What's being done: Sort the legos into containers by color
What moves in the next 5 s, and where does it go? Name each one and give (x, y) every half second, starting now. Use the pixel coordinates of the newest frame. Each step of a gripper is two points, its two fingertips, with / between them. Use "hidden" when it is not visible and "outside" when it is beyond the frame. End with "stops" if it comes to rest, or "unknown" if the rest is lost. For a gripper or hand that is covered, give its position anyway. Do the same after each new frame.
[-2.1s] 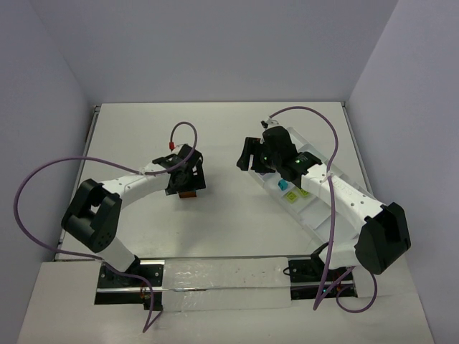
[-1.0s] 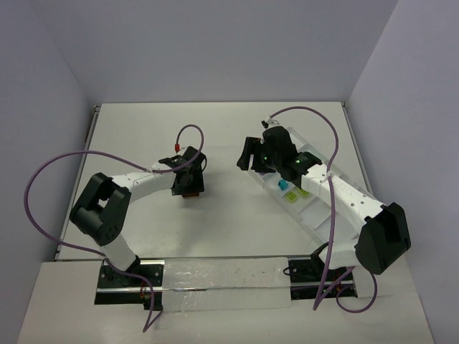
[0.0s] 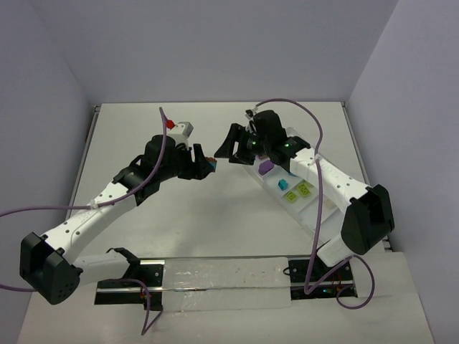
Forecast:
brown flat lego plate: (209, 160) (210, 161) (211, 161) hidden (221, 151) (228, 151) (275, 152) hidden hidden hidden hidden
long teal lego brick: (210, 165) (211, 166) (212, 166) (214, 167) (212, 173) (210, 175) (206, 174) (204, 178) (200, 182) (198, 184) (201, 182)
brown flat lego plate: (209, 170) (210, 171) (211, 171) (213, 172) (210, 178) (207, 180) (205, 179) (202, 183) (198, 186) (196, 188) (199, 186)
robot's left gripper: (198, 166)/(213, 167) (199, 166)/(214, 168) (200, 166)/(215, 168) (201, 166)/(216, 168) (203, 168)/(217, 170) (198, 174)/(212, 176) (194, 173)/(209, 174) (192, 179)/(207, 178) (190, 185)/(205, 183) (188, 186)/(204, 183) (192, 183)/(207, 180)
robot's right gripper: (215, 155)/(228, 160) (210, 152)/(223, 157) (207, 159)/(212, 161) (209, 158)/(215, 160) (214, 156)/(219, 160) (227, 148)/(232, 152) (277, 148)/(284, 152) (314, 166)/(322, 171) (338, 186)/(345, 193) (351, 199)/(356, 207) (363, 204)/(367, 212)

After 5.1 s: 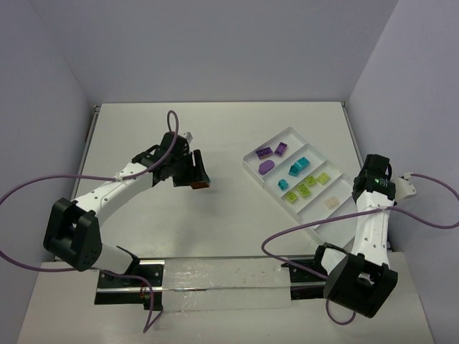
long teal lego brick: (202, 181) (202, 180) (202, 168) (199, 166) (191, 166) (187, 167) (186, 167) (189, 168) (192, 171) (194, 172) (197, 172)
brown flat lego plate: (200, 185) (199, 184) (199, 171) (196, 171) (189, 170) (185, 172) (184, 171) (187, 173) (190, 175) (192, 176) (195, 177)
robot's left gripper: (193, 183)/(208, 180) (192, 183)/(207, 181) (190, 168)/(206, 166) (187, 167)/(203, 165) (178, 168)/(194, 165) (174, 167)/(190, 165) (172, 167)/(188, 166) (176, 167)/(192, 168) (178, 168)/(194, 171) (183, 169)/(199, 174) (187, 170)/(202, 176)
robot's right gripper: (363, 204)/(367, 213) (357, 208)/(361, 216) (352, 201)/(360, 216) (343, 189)/(354, 206) (297, 165)/(313, 177) (252, 158)/(270, 165) (236, 154)/(254, 159) (230, 154)/(248, 159) (215, 149)/(231, 154) (204, 155)/(218, 162) (194, 158)/(208, 164)

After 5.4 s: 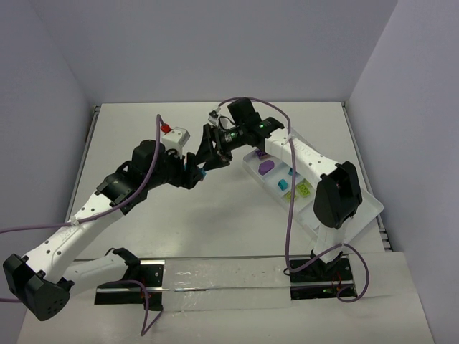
long teal lego brick: (199, 173) (198, 170) (198, 169) (206, 163) (215, 156) (219, 156) (218, 157) (212, 155) (206, 154) stops
brown flat lego plate: (196, 177) (195, 174) (195, 173) (203, 167) (211, 160) (216, 159) (215, 160) (208, 158) (203, 157) stops
robot's left gripper: (187, 168)/(202, 174) (185, 166)/(201, 171) (185, 166)/(201, 171) (183, 165)/(205, 172) (175, 170)/(186, 164) (181, 163)/(181, 157) (183, 161)/(181, 154) (198, 162)/(195, 153) (203, 162)/(199, 153) (203, 160)/(200, 154) (202, 158)/(200, 154)
robot's right gripper: (192, 165)/(202, 170) (193, 167)/(196, 169) (192, 166)/(197, 169) (198, 163)/(203, 166) (214, 155)/(220, 158) (220, 154)/(225, 157) (217, 156)/(222, 159) (212, 154)/(216, 157) (206, 153)/(209, 156) stops

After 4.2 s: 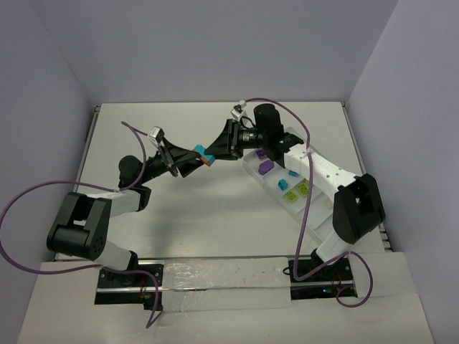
long teal lego brick: (204, 154) (205, 156) (206, 157) (216, 154) (233, 148) (260, 151) (288, 161) (297, 166) (292, 170) (288, 174) (285, 179)
brown flat lego plate: (202, 158) (202, 159) (203, 161) (202, 162) (201, 164) (198, 165) (192, 167) (190, 166) (195, 164) (200, 165) (206, 164)
robot's left gripper: (203, 161)/(199, 153) (202, 158)/(200, 154) (202, 160)/(201, 156) (203, 161)/(201, 158) (201, 161)/(200, 158) (191, 155)/(194, 153) (184, 167)/(189, 165) (187, 163)/(193, 161) (190, 163)/(197, 162) (196, 164)/(203, 163) (205, 163)/(212, 163)
robot's right gripper: (205, 153)/(208, 156) (204, 154)/(207, 158) (206, 155)/(210, 158) (215, 152)/(218, 156) (230, 143)/(233, 148) (268, 150)/(274, 154) (295, 163)/(302, 166) (295, 164)/(303, 168) (287, 169)/(295, 172) (284, 172)/(291, 176) (280, 168)/(294, 174)

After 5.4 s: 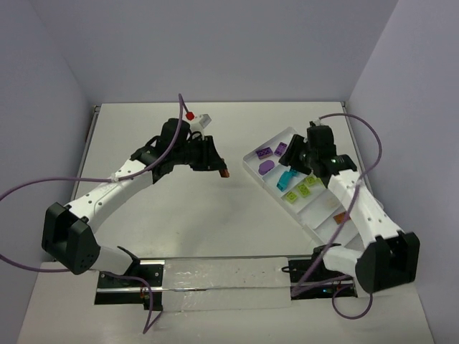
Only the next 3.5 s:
brown flat lego plate: (223, 168) (230, 162) (229, 160) (231, 159) (255, 158) hidden hidden (350, 218)
robot's left gripper: (220, 166)/(226, 166) (231, 158)/(236, 157) (227, 159)/(233, 157) (227, 158)/(233, 156) (220, 156)/(237, 153) (197, 163)/(218, 160) (186, 164)/(207, 160) (185, 169)/(207, 166)
robot's right gripper: (279, 160)/(291, 165) (241, 174)/(253, 169) (232, 162)/(234, 161) (233, 161)/(235, 160) (249, 161)/(250, 161) (327, 181)/(328, 182) (355, 205)/(356, 206) (358, 204)/(364, 219)

